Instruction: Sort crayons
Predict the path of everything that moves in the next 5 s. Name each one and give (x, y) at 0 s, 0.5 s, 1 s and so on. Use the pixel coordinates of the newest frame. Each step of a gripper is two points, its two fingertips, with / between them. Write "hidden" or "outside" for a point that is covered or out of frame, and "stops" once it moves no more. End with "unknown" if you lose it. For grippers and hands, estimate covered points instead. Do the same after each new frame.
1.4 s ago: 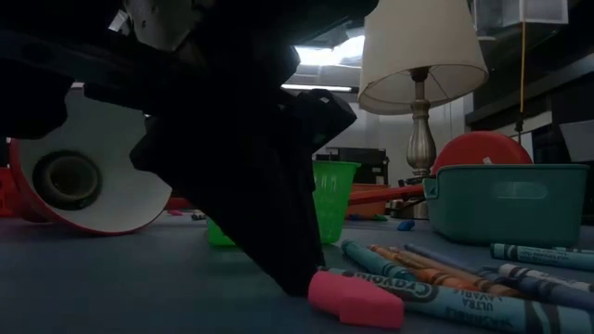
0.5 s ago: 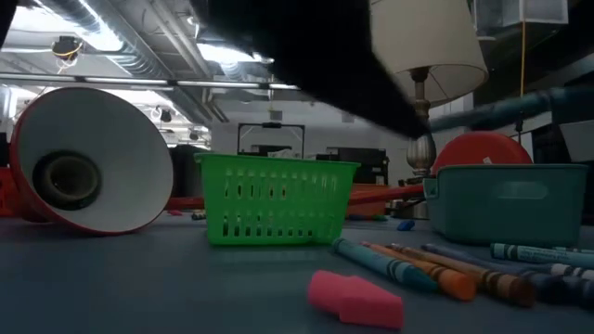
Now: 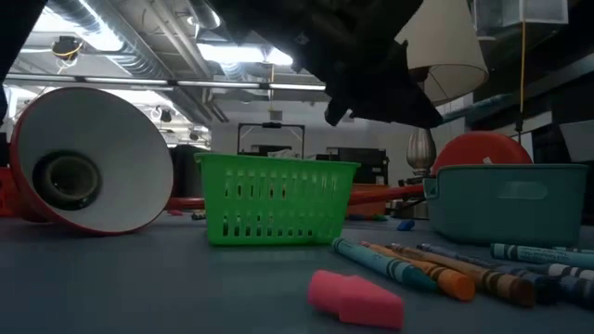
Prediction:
light blue crayon: (548, 257) (548, 257) (548, 257) (548, 257) (548, 257) (550, 254) (565, 240) (579, 226) (581, 204) (536, 147) hidden
sky blue crayon: (575, 253) (575, 253) (575, 253) (575, 253) (575, 253) (574, 254) (565, 258) (556, 261) (549, 264) stops
robot's left gripper: (431, 120)/(433, 118) (428, 122)/(435, 116) (432, 118)/(440, 112) (440, 111)/(448, 103) (465, 78)/(475, 64) (472, 51)/(482, 27) (414, 95)/(416, 76) (372, 131)/(358, 125) stops
robot's right gripper: outside outside outside outside outside outside outside outside outside (585, 93)/(583, 92) (534, 130)/(533, 129)

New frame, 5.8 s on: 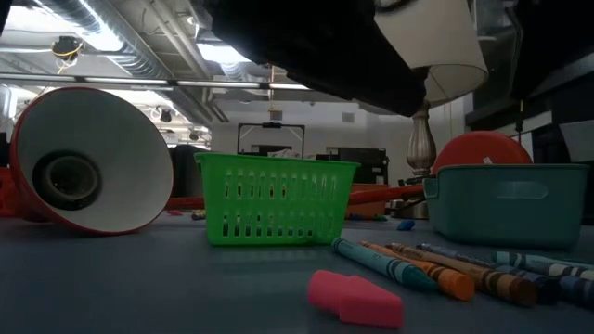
teal crayon: (382, 264) (382, 264) (384, 264) (386, 264) (388, 264) (385, 262) (398, 252) (478, 152) (507, 96) hidden hidden
orange crayon: (421, 270) (421, 270) (423, 270) (425, 270) (432, 269) (438, 265) stops
brown crayon: (464, 272) (464, 272) (464, 272) (464, 272) (467, 272) (479, 270) (484, 269) stops
dark blue crayon: (490, 269) (490, 269) (490, 269) (490, 269) (490, 269) (500, 269) (506, 269) stops
robot's left gripper: (412, 101)/(405, 92) (417, 116)/(407, 112) (367, 158)/(350, 159) (377, 178)/(359, 182) (356, 249)/(338, 258) (345, 255)/(336, 259) (342, 257)/(339, 258) (473, 107)/(472, 107) (491, 95)/(492, 95) (475, 103)/(479, 103) (356, 18)/(354, 10)
robot's right gripper: (519, 81)/(519, 81) (569, 15)/(568, 15) outside outside outside outside outside outside outside outside outside

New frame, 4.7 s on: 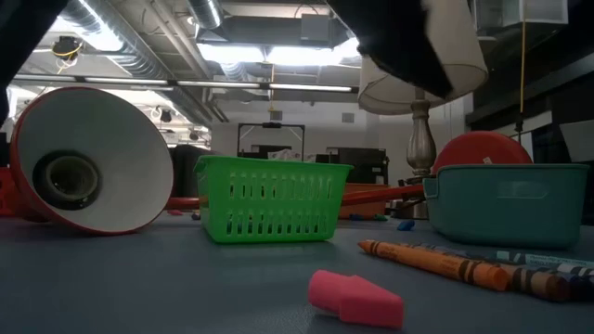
orange crayon: (434, 263) (434, 263) (434, 263) (434, 263) (434, 263) (434, 263) (434, 263) (434, 263) (430, 264) (418, 265) (416, 265)
brown crayon: (484, 269) (484, 269) (484, 269) (484, 269) (484, 269) (484, 269) (484, 269) (484, 269) (481, 269) (478, 269) (469, 271)
dark blue crayon: (506, 269) (506, 269) (506, 269) (506, 269) (506, 269) (506, 269) (506, 269) (505, 269) (504, 269) (501, 269) (493, 271)
gray crayon: (581, 273) (581, 273) (581, 273) (581, 273) (574, 270) (566, 267) stops
robot's left gripper: (439, 88)/(441, 86) outside outside (106, 25)/(77, 11) (108, 18)/(79, 2) stops

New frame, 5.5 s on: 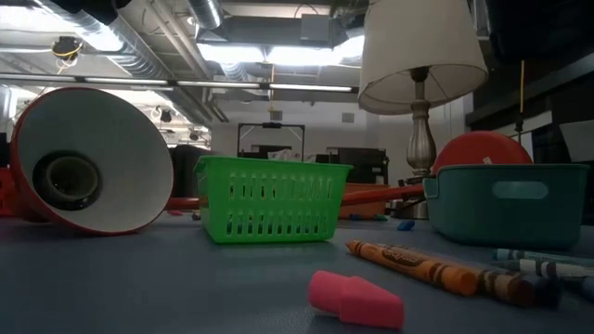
gray crayon: (564, 270) (501, 111) (403, 21) (385, 2) (398, 1) (418, 1) hidden hidden hidden hidden hidden
robot's left gripper: (114, 19)/(85, 4) (219, 22)/(208, 13) outside outside outside outside outside outside outside stops
robot's right gripper: outside (506, 65)/(505, 66) outside outside outside outside outside outside stops

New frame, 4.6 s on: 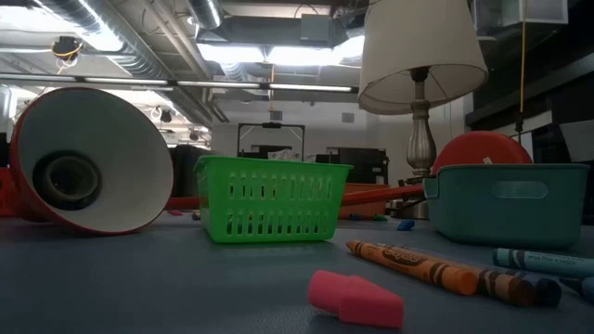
gray crayon: hidden hidden hidden hidden hidden hidden (296, 58) (292, 109) hidden hidden hidden
robot's left gripper: outside outside outside outside outside outside (304, 70)/(304, 70) (285, 122)/(285, 122) (280, 143)/(283, 144) (231, 153)/(232, 152) (192, 190)/(193, 190)

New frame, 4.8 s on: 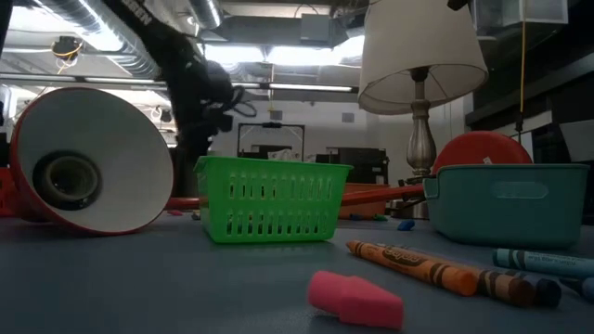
teal plastic bin: (507, 205) (507, 205) (507, 205) (507, 205) (507, 205) (507, 205) (507, 205) (507, 205) (507, 205) (496, 205) (484, 204)
robot's left gripper: (204, 176)/(205, 176) (189, 199)/(190, 199) (190, 206)/(190, 207) (190, 209)/(190, 209) (197, 184)/(197, 184) (268, 152)/(268, 152) (284, 153)/(285, 152) (283, 168)/(287, 168) stops
robot's right gripper: outside outside outside outside outside/(487, 0) outside (535, 11)/(524, 37) (592, 44)/(568, 82) outside/(572, 154) outside/(589, 271) outside

